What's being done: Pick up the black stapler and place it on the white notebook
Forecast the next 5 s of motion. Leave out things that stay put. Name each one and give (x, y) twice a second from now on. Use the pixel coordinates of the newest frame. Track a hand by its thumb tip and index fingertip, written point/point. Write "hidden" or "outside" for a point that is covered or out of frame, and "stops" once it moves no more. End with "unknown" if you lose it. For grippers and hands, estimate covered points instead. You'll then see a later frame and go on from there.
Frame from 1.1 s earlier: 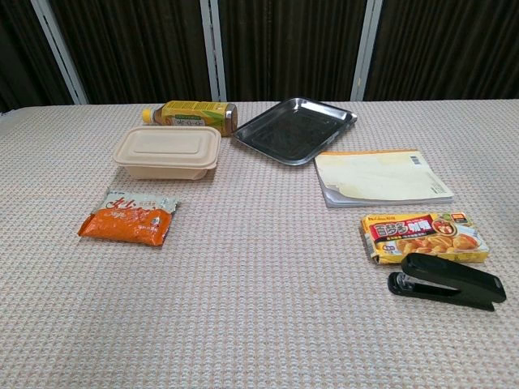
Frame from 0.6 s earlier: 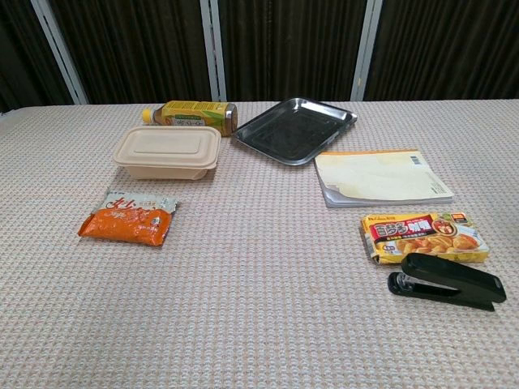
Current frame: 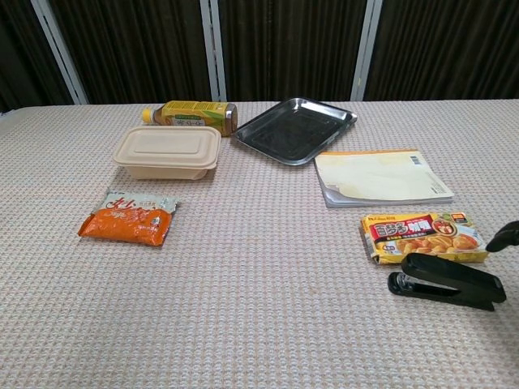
black stapler: (447, 281) (447, 281) (447, 281) (456, 285) (451, 258) (414, 199) (380, 176) (367, 154) (362, 163) (362, 171) (362, 171)
five-fingered robot hand: (517, 328)/(487, 249) (488, 322)/(440, 246) (474, 319)/(435, 255) (459, 304)/(450, 269) (446, 271)/(446, 244) (403, 210)/(407, 183) (375, 185)/(378, 160) (362, 162)/(365, 140) (357, 170)/(356, 148) (369, 177)/(354, 142) (383, 177)/(358, 123)

